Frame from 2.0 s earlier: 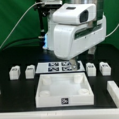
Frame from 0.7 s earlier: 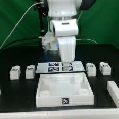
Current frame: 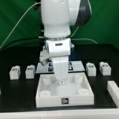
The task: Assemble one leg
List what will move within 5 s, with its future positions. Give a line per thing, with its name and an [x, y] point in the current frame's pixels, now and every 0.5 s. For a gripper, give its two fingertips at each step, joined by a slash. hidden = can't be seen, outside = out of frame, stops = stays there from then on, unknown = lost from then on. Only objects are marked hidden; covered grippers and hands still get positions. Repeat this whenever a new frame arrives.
white square tabletop: [64, 90] [66, 91] [66, 91] [73, 93] [83, 96] [87, 97] stops
gripper: [61, 83]/[60, 75] [61, 79]/[60, 79] [61, 79]/[60, 79] [71, 83]/[71, 82] [79, 85]/[79, 85] [80, 86]/[80, 86] [80, 89]/[79, 83] [80, 91]/[79, 82] [83, 84]/[83, 75] [101, 63]/[108, 58] [99, 64]/[114, 59]

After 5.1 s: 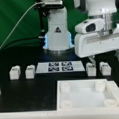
white tagged table leg: [105, 69] [105, 69] [105, 69] [105, 69] [105, 69] [106, 69] [107, 68] [107, 67] [106, 56] [104, 46] [104, 48]
gripper: [98, 66]/[115, 61] [101, 68]/[118, 65] [101, 65]/[118, 63] [102, 67]/outside [102, 68]/[118, 67] [101, 70]/[117, 68] [105, 69]/[113, 69] [105, 69]/[113, 69] [103, 57]/[111, 56] [101, 44]/[110, 42] [95, 39]/[106, 37]

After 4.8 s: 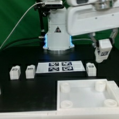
white tagged table leg: [103, 50] [105, 44] [108, 46] [111, 60] [110, 74] [111, 84] [111, 89] [111, 90] stops
gripper: [98, 46]/[108, 44] [101, 28]/[114, 25] [99, 30]/[112, 28] [104, 50]/[116, 48] [102, 67]/[114, 65] [105, 77]/[117, 75] [104, 81]/[116, 79] [99, 83]/outside [97, 84]/outside [100, 80]/outside [97, 83]/outside

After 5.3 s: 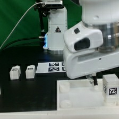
gripper: [97, 83]/outside [105, 84]/[117, 80] [102, 84]/[115, 82] [106, 82]/[117, 85] [109, 82]/[117, 87] [103, 80]/outside [97, 84]/outside [102, 86]/[118, 82] [105, 84]/[118, 84] [110, 82]/[117, 87] [113, 81]/[118, 87]

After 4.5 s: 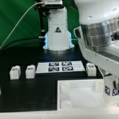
gripper: [110, 82]/[117, 87] [113, 81]/[118, 87] [104, 81]/outside [97, 90]/outside [104, 88]/[117, 88] [101, 87]/[111, 90] [105, 84]/[109, 89] [102, 83]/outside [98, 87]/outside [104, 86]/[118, 86] [107, 85]/[115, 89]

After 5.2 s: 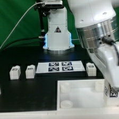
gripper: [111, 84]/[115, 90] [110, 82]/[117, 92] [104, 84]/outside [100, 88]/outside [108, 87]/outside [107, 86]/[113, 92] [111, 86]/[115, 93] [103, 85]/outside [97, 91]/outside [103, 91]/[118, 91] [104, 90]/[113, 93]

